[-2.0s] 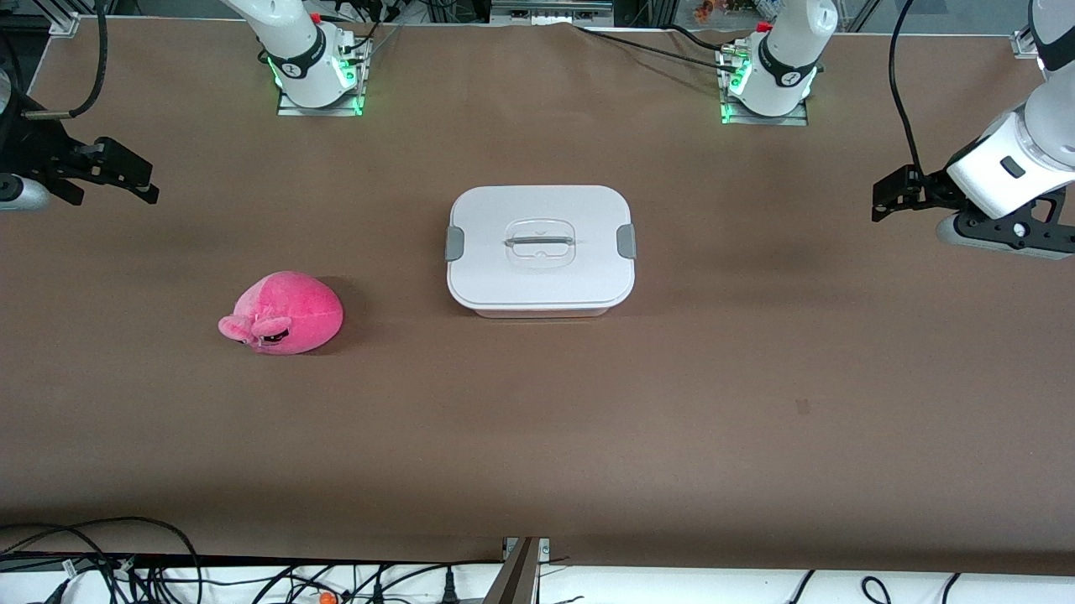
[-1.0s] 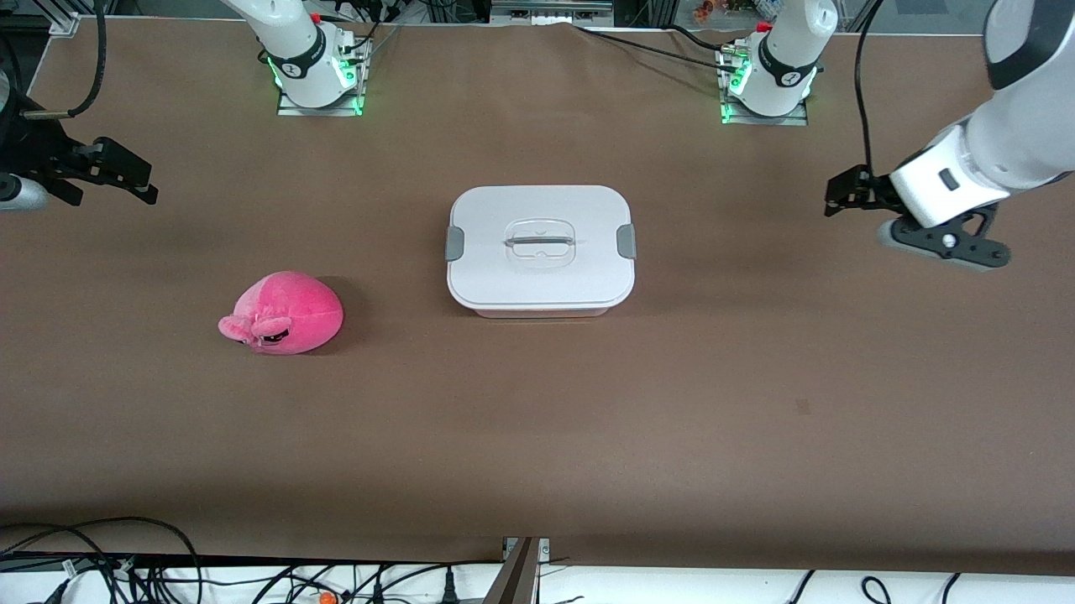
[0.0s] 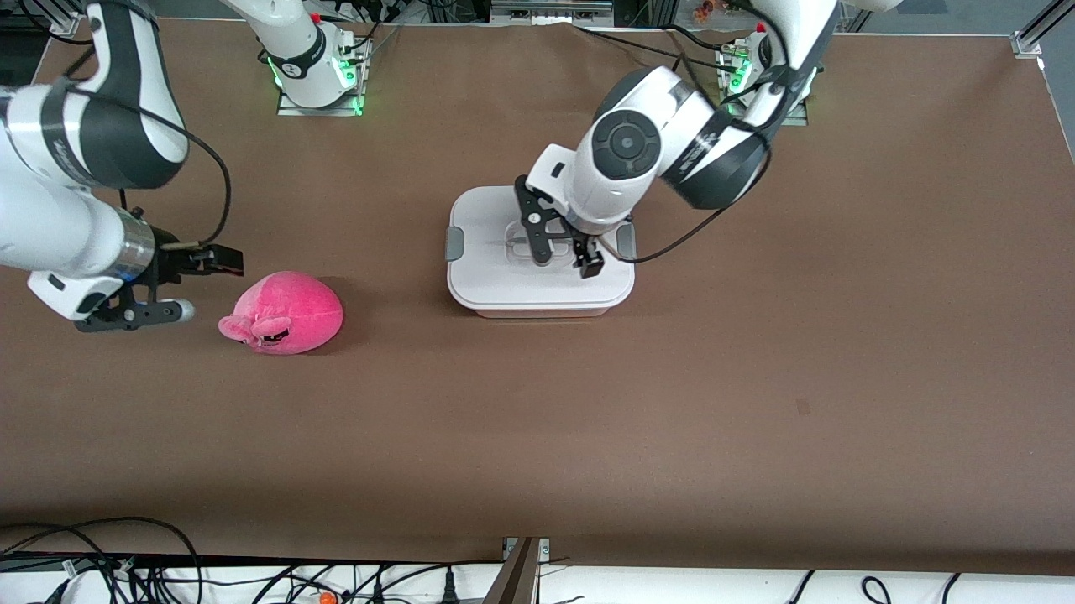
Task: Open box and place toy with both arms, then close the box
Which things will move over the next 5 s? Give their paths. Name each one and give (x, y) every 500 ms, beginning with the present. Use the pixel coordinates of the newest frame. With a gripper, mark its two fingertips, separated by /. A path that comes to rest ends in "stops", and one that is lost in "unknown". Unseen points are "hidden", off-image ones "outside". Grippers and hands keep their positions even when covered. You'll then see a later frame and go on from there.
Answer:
white box lid with grey clips: (539, 247) (539, 247) (539, 247) (551, 233) (640, 233) (774, 262) (823, 268) stops
pink plush toy: (284, 312) (284, 312) (284, 312) (284, 312) (281, 310) (286, 300) (385, 247) (459, 229) (486, 234) (507, 240) (527, 254)
robot's left gripper: (567, 212)/(581, 262) (542, 222)/(547, 269) (539, 230)/(540, 251) (544, 222)/(544, 226) (625, 198)/(626, 202) (774, 254)/(774, 259) (819, 261)/(819, 265) stops
robot's right gripper: (180, 277)/(237, 271) (218, 308)/(269, 302) (234, 314)/(280, 308) (250, 315)/(276, 311) (260, 315)/(263, 314) (252, 300)/(256, 299) (375, 237)/(377, 234) (465, 210)/(466, 207) (496, 220)/(497, 217) (507, 225)/(507, 222) (528, 258)/(531, 246)

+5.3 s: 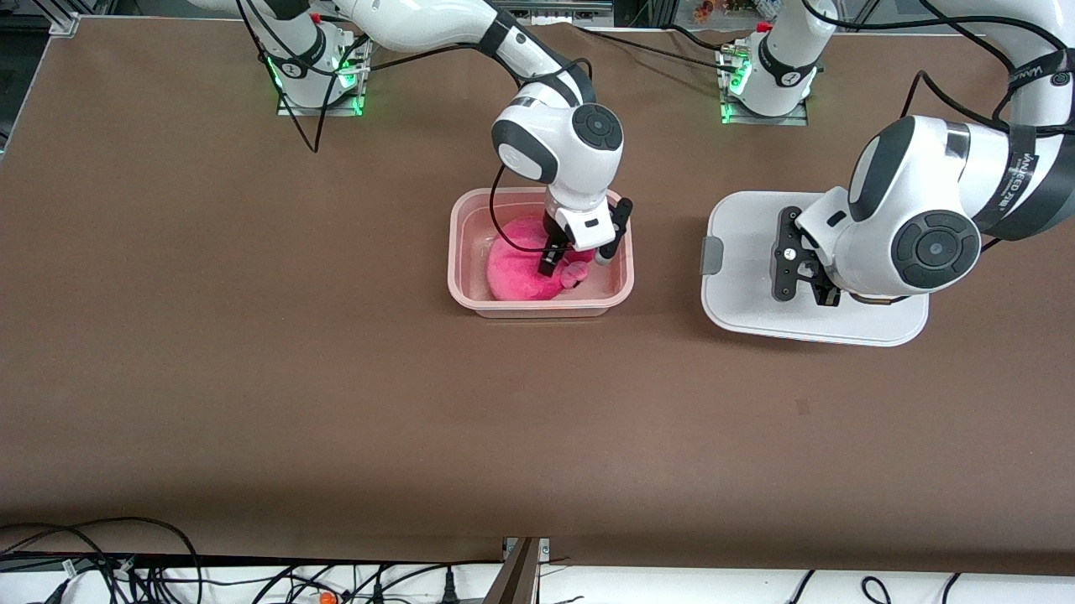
white box lid with grey clips: (815, 268) (818, 261) (752, 252) (662, 251) (571, 250) (550, 249) (545, 248) stops
robot's left gripper: (813, 262)/(812, 266) (815, 257)/(814, 261) (754, 246)/(753, 250) (595, 233)/(594, 236) (556, 236)/(556, 239) (546, 243)/(546, 246) (545, 241)/(545, 245) (538, 237)/(538, 240) (539, 229)/(540, 242) (629, 207)/(643, 257) (798, 240)/(843, 288)
robot's right gripper: (545, 274)/(557, 248) (530, 291)/(558, 257) (334, 292)/(396, 263) (162, 218)/(232, 202) (109, 169)/(178, 162) (102, 178)/(173, 174) (98, 186)/(170, 182) stops

